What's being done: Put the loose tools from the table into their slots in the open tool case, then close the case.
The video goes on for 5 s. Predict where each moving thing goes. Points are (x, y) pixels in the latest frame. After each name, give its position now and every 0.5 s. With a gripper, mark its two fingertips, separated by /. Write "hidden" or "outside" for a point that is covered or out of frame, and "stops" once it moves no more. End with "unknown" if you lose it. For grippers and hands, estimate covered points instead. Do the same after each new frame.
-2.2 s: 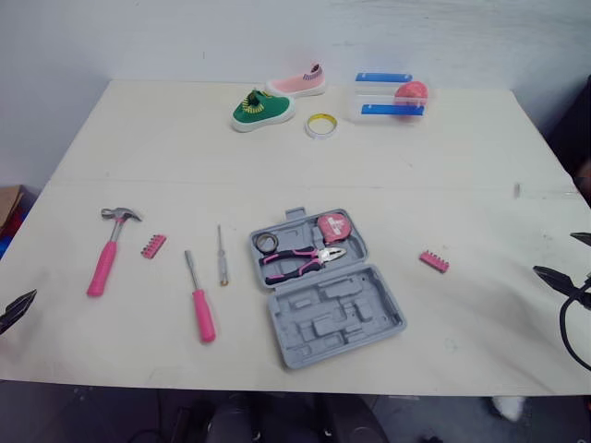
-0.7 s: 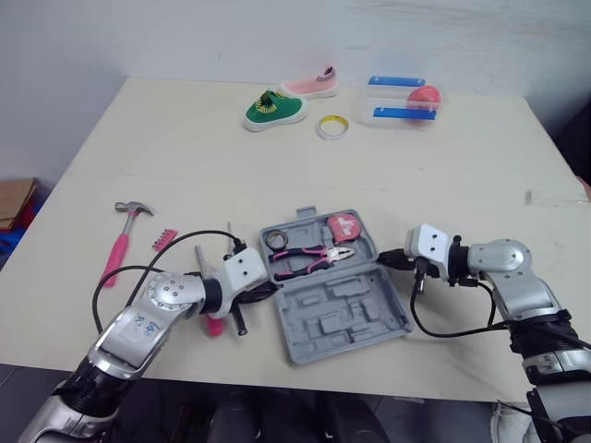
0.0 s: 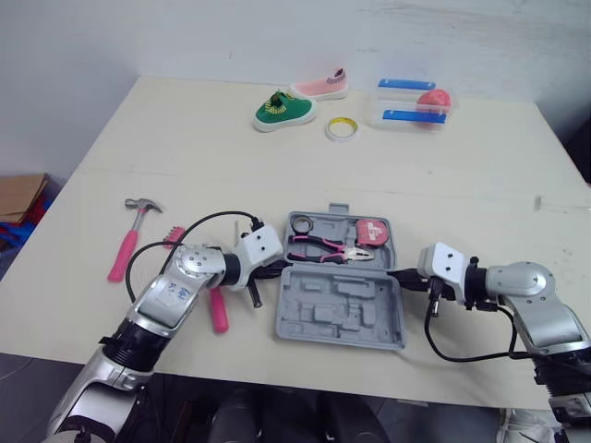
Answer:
clear tester screwdriver: (237, 252) (236, 253) (233, 255) (224, 258) (225, 257) (232, 255) (233, 254) (234, 252) (263, 260) (309, 273) (334, 281)
pink-handled hammer: (131, 238) (129, 240) (124, 243) (114, 249) (115, 248) (125, 244) (129, 242) (132, 241) stops
pink bit holder: (173, 237) (170, 239) (166, 242) (158, 246) (158, 246) (165, 242) (170, 241) (172, 241) stops
pink bit holder: hidden hidden (444, 268) (433, 264) (435, 265) (443, 269) (446, 271) (447, 272) (451, 274) (455, 277) (456, 277)
left gripper: (288, 263)/(289, 268) (156, 254)/(181, 266) (41, 251)/(83, 269) (21, 263)/(62, 280) (122, 245)/(163, 261) (209, 256)/(246, 260) (220, 254)/(244, 255) (230, 252)/(242, 253) (265, 258)/(271, 261) (317, 270)/(318, 277) (332, 277)/(332, 284)
right gripper: (388, 275)/(387, 271) (463, 283)/(481, 264) (525, 290)/(560, 258) (517, 288)/(553, 255) (450, 269)/(476, 225) (415, 269)/(432, 222) (406, 273)/(421, 223) (399, 278)/(410, 225) (404, 288)/(415, 235) (418, 302)/(430, 251) (427, 308)/(441, 260)

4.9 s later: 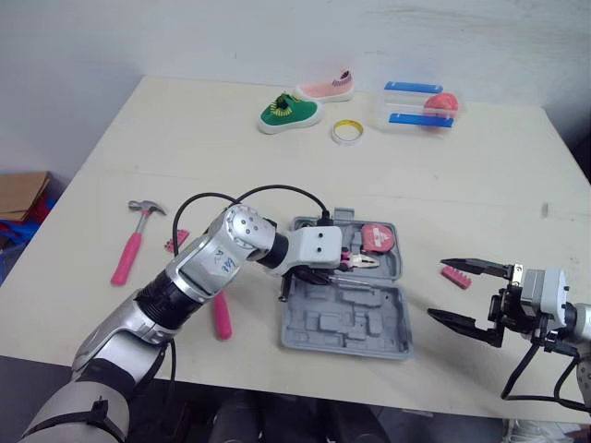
grey tool case: (345, 288) (346, 288) (344, 285) (345, 285) (345, 285) (345, 284) (345, 284) (342, 285) (338, 286) stops
clear tester screwdriver: (334, 281) (332, 284) (332, 284) (333, 284) (333, 284) (333, 284) (333, 284) (330, 286) (326, 287) stops
pink-handled hammer: (135, 240) (136, 240) (137, 239) (137, 239) (138, 239) (138, 239) (138, 240) (132, 244) (124, 249) stops
pink bit holder: (176, 241) (177, 240) (178, 239) (178, 239) (178, 239) (179, 239) (178, 240) (173, 243) (167, 247) stops
pink bit holder: (456, 277) (456, 277) (455, 276) (455, 276) (455, 276) (455, 275) (454, 276) (452, 275) (447, 274) (441, 271) (443, 272)
left gripper: (332, 276)/(332, 283) (331, 281)/(331, 288) (339, 285)/(337, 294) (341, 281)/(340, 288) (344, 277)/(344, 282) (340, 272)/(340, 278) (332, 261)/(332, 270) (165, 254)/(190, 266) (0, 254)/(40, 270) (11, 253)/(50, 269) (45, 245)/(95, 257)
right gripper: (427, 310)/(440, 261) (429, 301)/(446, 253) (428, 296)/(446, 249) (427, 299)/(445, 252) (425, 301)/(444, 255) (430, 302)/(449, 255) (435, 302)/(455, 256) outside outside (529, 281)/(566, 245) (466, 278)/(493, 235)

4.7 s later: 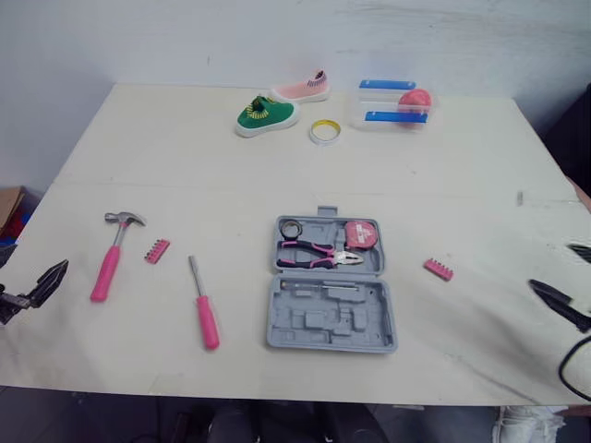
pink-handled hammer: (114, 254) (124, 248) (127, 246) (130, 246) (184, 182) (269, 249) (337, 301) stops
pink bit holder: (157, 251) (166, 246) (169, 245) stops
pink bit holder: (439, 269) (446, 273) (449, 274) (444, 269) (452, 275) (448, 272) stops
left gripper: (18, 245)/(68, 260) (64, 245)/(114, 255) (104, 251)/(146, 256) (127, 249)/(139, 252) (174, 188)/(186, 201) (259, 247)/(264, 262) (327, 291)/(327, 308) (341, 274)/(334, 305) (346, 275)/(341, 295) (340, 286)/(339, 292) (341, 293)/(339, 297)
right gripper: (529, 281)/(566, 245) (424, 277)/(444, 229) (385, 290)/(395, 232) (385, 288)/(398, 233) (412, 288)/(429, 235) (429, 317)/(447, 266) (442, 338)/(461, 287) (438, 331)/(458, 280) (439, 331)/(459, 280) (440, 333)/(461, 283) (436, 337)/(456, 287)

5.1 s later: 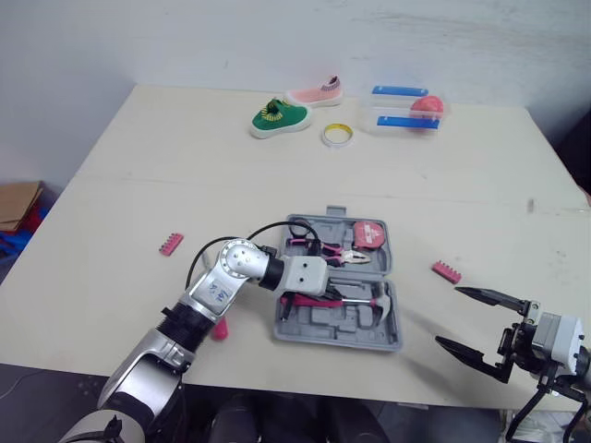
pink bit holder: (171, 244) (184, 249) hidden (168, 247) (161, 251) (161, 250) (164, 248) (166, 246) (179, 248) (189, 231) (253, 270)
pink bit holder: (446, 272) (449, 281) (456, 281) (451, 276) (442, 271) (442, 271) (443, 271) stops
left gripper: (342, 294)/(340, 298) (350, 302)/(347, 306) (303, 242)/(303, 262) (101, 225)/(134, 256) (0, 260)/(45, 282) (67, 249)/(102, 274) (123, 242)/(156, 262) (150, 239)/(181, 256) (175, 243)/(188, 252) (187, 225)/(196, 238) (253, 260)/(253, 279)
right gripper: (435, 338)/(454, 288) (433, 333)/(454, 284) (472, 314)/(496, 266) (570, 309)/(589, 268) outside (517, 276)/(559, 240) (424, 286)/(449, 232) (398, 288)/(419, 231) (392, 280)/(413, 224) (398, 294)/(415, 238) (403, 310)/(416, 253)

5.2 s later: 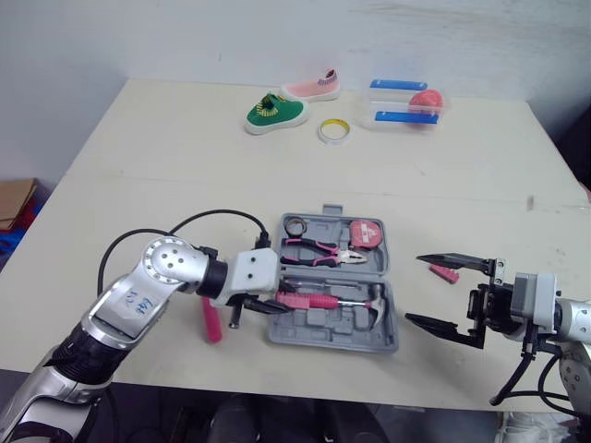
pink bit holder: (293, 301) (288, 306) (294, 314) stops
left gripper: (295, 291)/(289, 310) (288, 301)/(286, 315) (295, 307)/(293, 321) (299, 302)/(298, 316) (300, 296)/(298, 302) (301, 303)/(299, 309) (271, 278)/(275, 303) (148, 250)/(173, 284) (111, 244)/(144, 273) (196, 243)/(215, 286) (249, 252)/(257, 305)
right gripper: (404, 315)/(416, 258) (401, 313)/(414, 256) (404, 317)/(417, 261) (407, 319)/(420, 263) (407, 317)/(420, 262) (411, 321)/(425, 268) (448, 315)/(471, 270) outside (528, 302)/(568, 277) (481, 293)/(509, 266) (443, 290)/(461, 261)

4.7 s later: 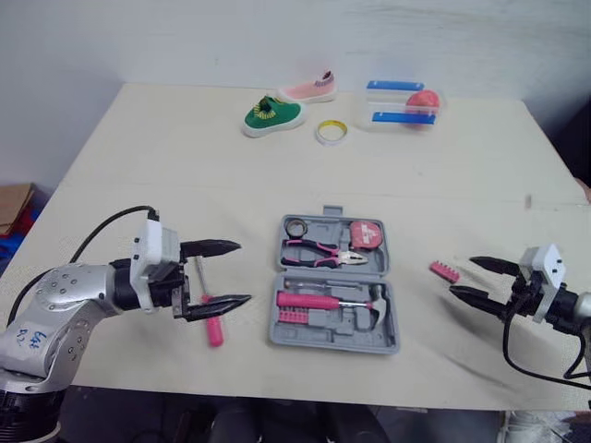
grey tool case: (334, 284) (330, 282) (330, 282) (330, 281) (329, 281) (327, 279) stops
clear tester screwdriver: (321, 285) (318, 284) (318, 283) (318, 283) (317, 283) (315, 280) stops
pink bit holder: (444, 271) (440, 269) (437, 269) (427, 268) (392, 269) (366, 288) (340, 306) (335, 310) stops
left gripper: (242, 246)/(252, 296) (253, 257)/(260, 310) (255, 262)/(260, 316) (258, 266)/(261, 321) (265, 263)/(265, 320) (262, 266)/(264, 323) (260, 270)/(263, 325) (260, 270)/(264, 325) (257, 269)/(263, 323) (243, 262)/(253, 313) (229, 254)/(243, 304)
right gripper: (449, 288)/(469, 258) (439, 292)/(455, 262) (435, 283)/(447, 264) (425, 276)/(432, 264) (393, 279)/(396, 263) (367, 297)/(370, 279) (341, 314)/(345, 294) (342, 320)/(342, 290) (350, 320)/(346, 282) (358, 308)/(357, 281) (367, 295)/(367, 280)

